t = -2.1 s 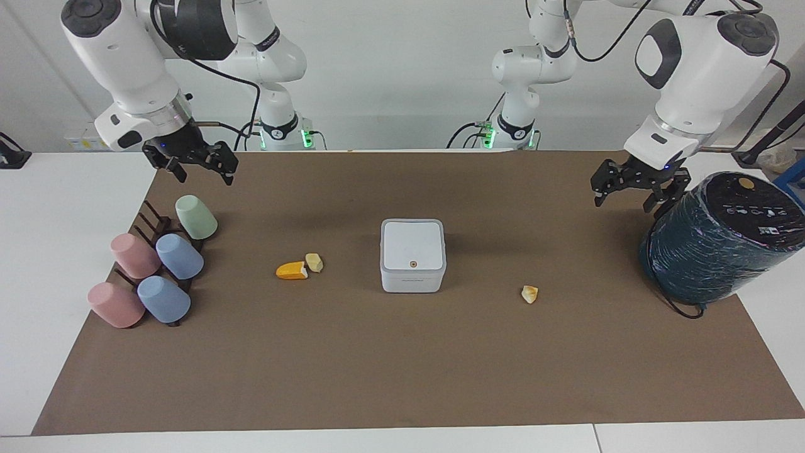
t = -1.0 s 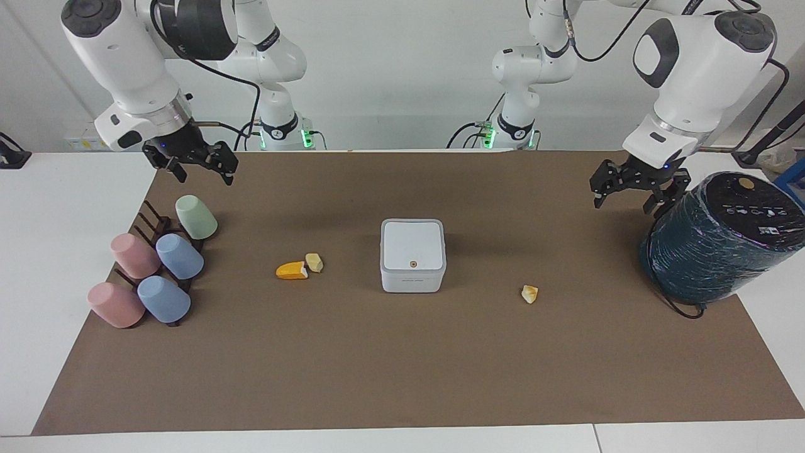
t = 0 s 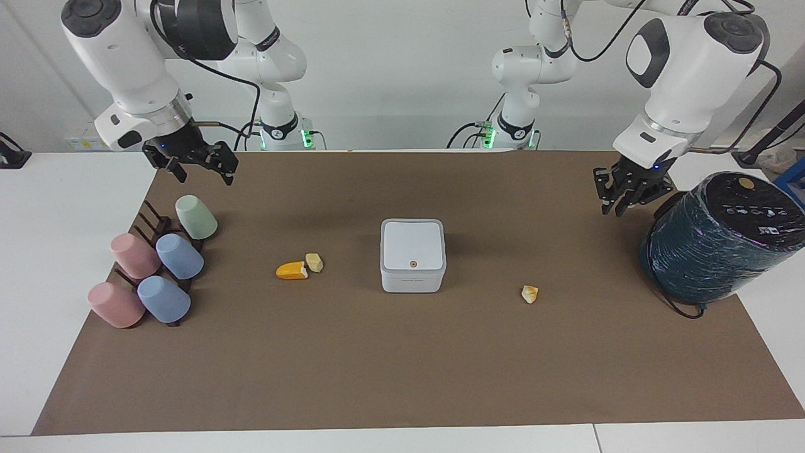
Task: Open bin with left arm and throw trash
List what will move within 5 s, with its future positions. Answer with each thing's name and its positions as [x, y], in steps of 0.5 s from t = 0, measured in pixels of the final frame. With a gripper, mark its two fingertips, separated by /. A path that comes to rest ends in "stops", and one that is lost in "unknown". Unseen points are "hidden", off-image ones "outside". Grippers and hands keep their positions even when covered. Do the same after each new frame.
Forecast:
robot's left gripper: [605, 210]/[620, 212] [604, 211]/[604, 211] [557, 209]/[557, 209] [489, 214]/[490, 214] [454, 226]/[455, 226] [415, 230]/[416, 230] [409, 231]/[409, 231] [405, 236]/[406, 237] [406, 254]/[406, 254] [405, 257]/[406, 257] [435, 244]/[435, 244]

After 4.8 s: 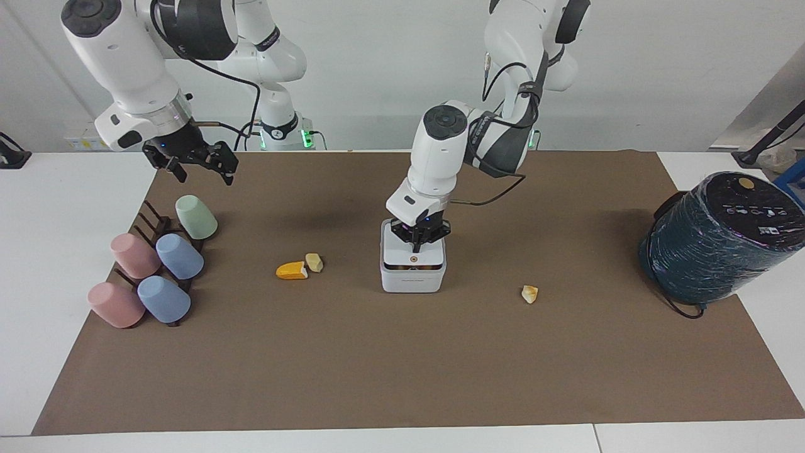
robot's left gripper: [414, 251]/[415, 251] [467, 238]/[467, 238] [528, 234]/[528, 234] [583, 227]/[593, 228] [570, 222]/[612, 225] stops
robot's right gripper: [186, 178]/[229, 181] [186, 178]/[229, 181] [186, 178]/[229, 181] [186, 178]/[229, 181] [186, 179]/[229, 181] [186, 179]/[229, 182] [216, 209]/[257, 211] [268, 239]/[304, 242] [298, 252]/[330, 256] [308, 259]/[322, 261] [314, 264]/[316, 265]

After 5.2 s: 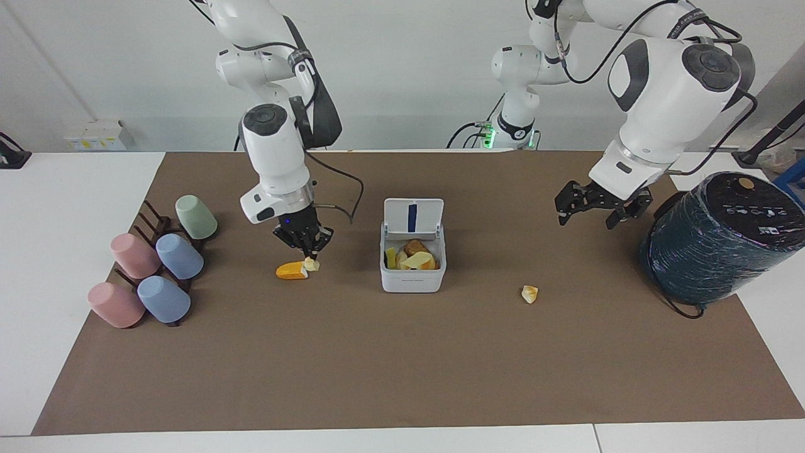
pale yellow scrap: [311, 263] [343, 255] [394, 249] [409, 249] [400, 247] stops
orange peel piece: [292, 271] [292, 271] [292, 271] [292, 271] [292, 271] [292, 271] [292, 271] [292, 271] [292, 272] [294, 274] [312, 268]
robot's right gripper: [311, 258]/[313, 258] [337, 251]/[339, 251] [397, 247]/[399, 247] [409, 239]/[416, 241] [386, 235]/[411, 243] [308, 243]/[342, 252] [280, 250]/[314, 258] [279, 265]/[310, 274] [278, 267]/[309, 276] [283, 272]/[306, 279] [301, 264]/[325, 272]

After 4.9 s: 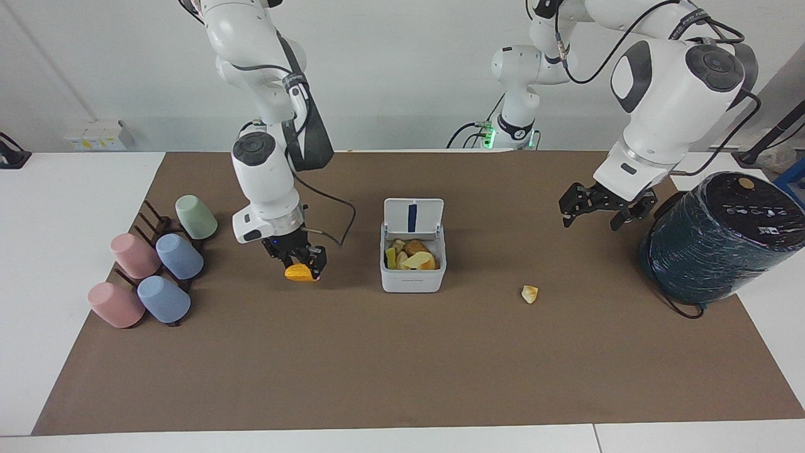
orange peel piece: [299, 272] [349, 256] [390, 251] [409, 246] stops
yellow-orange scrap: [530, 294] [530, 294] [530, 294] [530, 294] [530, 294] [529, 294] [528, 295] [527, 295] [520, 281] [463, 255] [431, 242]
robot's left gripper: [569, 223]/[613, 226] [569, 223]/[613, 226] [569, 224]/[613, 227] [559, 248]/[600, 250] [540, 270]/[576, 272] [516, 287]/[538, 289] [518, 291]/[536, 292] [527, 293]/[529, 293] [528, 273]/[529, 273] [470, 249]/[471, 249] [418, 228]/[420, 227]
robot's right gripper: [291, 269]/[315, 276] [339, 253]/[364, 260] [383, 247]/[405, 256] [406, 240]/[428, 250] [400, 237]/[429, 250] [361, 242]/[394, 254] [276, 207]/[311, 214] [208, 189]/[250, 194] [176, 186]/[221, 191] [187, 183]/[230, 188] [191, 176]/[234, 181]

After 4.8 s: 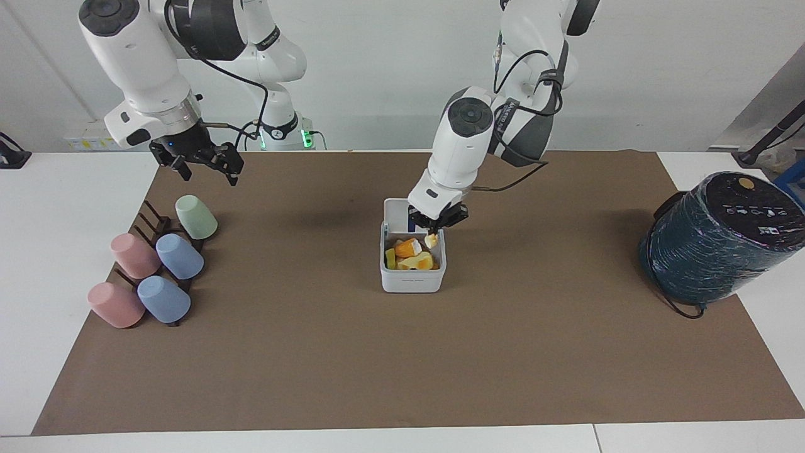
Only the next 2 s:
robot's left gripper: [431, 233]/[432, 233] [410, 228]/[429, 228] [418, 212]/[453, 210] [482, 218]/[512, 214] [526, 212]/[560, 210]

